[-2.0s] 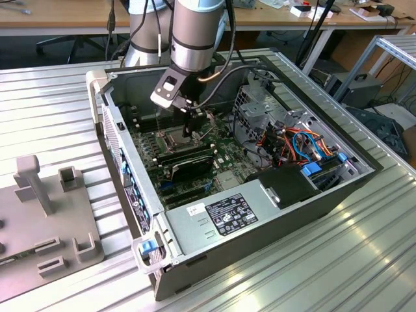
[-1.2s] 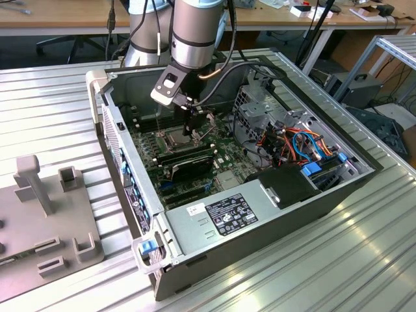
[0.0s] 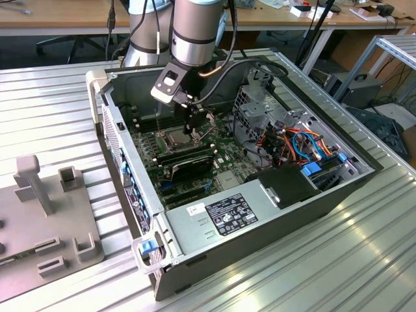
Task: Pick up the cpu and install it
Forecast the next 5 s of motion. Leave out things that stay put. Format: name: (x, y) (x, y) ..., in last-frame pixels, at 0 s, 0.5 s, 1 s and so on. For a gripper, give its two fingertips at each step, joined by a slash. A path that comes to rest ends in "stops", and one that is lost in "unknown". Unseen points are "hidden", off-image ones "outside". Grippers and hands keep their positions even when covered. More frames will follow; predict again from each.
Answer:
gripper: (188, 132)/(179, 117) (188, 132)/(179, 117) (188, 131)/(179, 116) (189, 131)/(179, 116) (189, 131)/(179, 116) (189, 130)/(179, 115) (189, 130)/(179, 115) (189, 129)/(179, 114) (186, 126)/(181, 118) (184, 122)/(184, 122) (184, 122)/(184, 122)

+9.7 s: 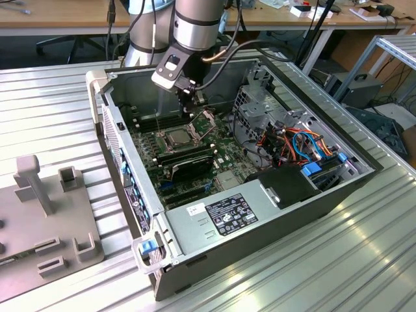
gripper: (185, 116)/(185, 116) (185, 116)/(185, 116) (186, 114)/(186, 114) (187, 114)/(187, 113) (189, 113)/(189, 113) (190, 113)/(190, 113) (194, 112)/(194, 112) stops

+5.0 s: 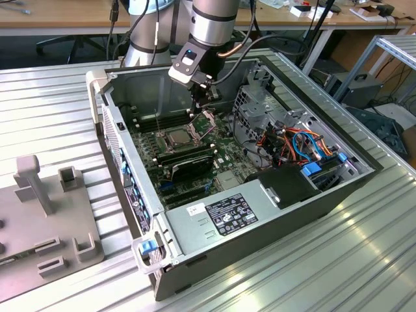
gripper: (197, 112)/(197, 111) (197, 112)/(197, 111) (198, 111)/(198, 111) (200, 111)/(200, 111) (201, 111)/(201, 111) (205, 110)/(205, 110) (213, 108)/(213, 108) stops

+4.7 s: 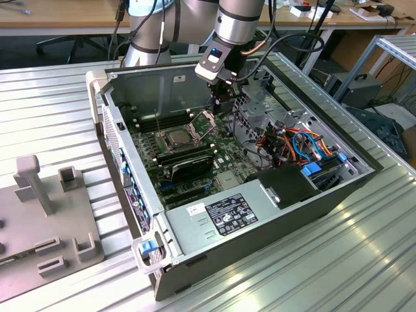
gripper: (216, 108)/(216, 108) (216, 108)/(216, 108) (217, 108)/(217, 108) (219, 110)/(219, 109) (220, 111)/(220, 111) (220, 114)/(219, 114) (219, 116)/(219, 116) (219, 117)/(219, 117) (218, 117)/(218, 117) (216, 118)/(216, 118) (213, 119)/(213, 118)

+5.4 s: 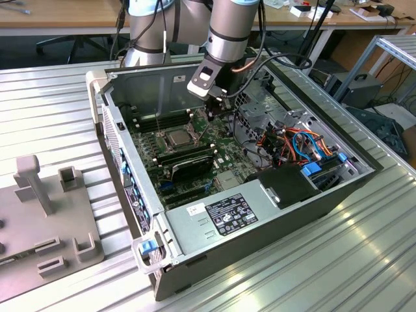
metal CPU socket retention bracket: (197, 124) (194, 124) (189, 127) (181, 135) stops
gripper: (209, 119)/(209, 119) (204, 121)/(204, 120) (198, 122)/(198, 122) (193, 123)/(193, 123) (193, 123)/(193, 123) (191, 123)/(191, 123) (187, 125)/(187, 125) (183, 126)/(183, 126) (178, 128)/(178, 128) (174, 130)/(174, 130) (173, 130)/(173, 130)

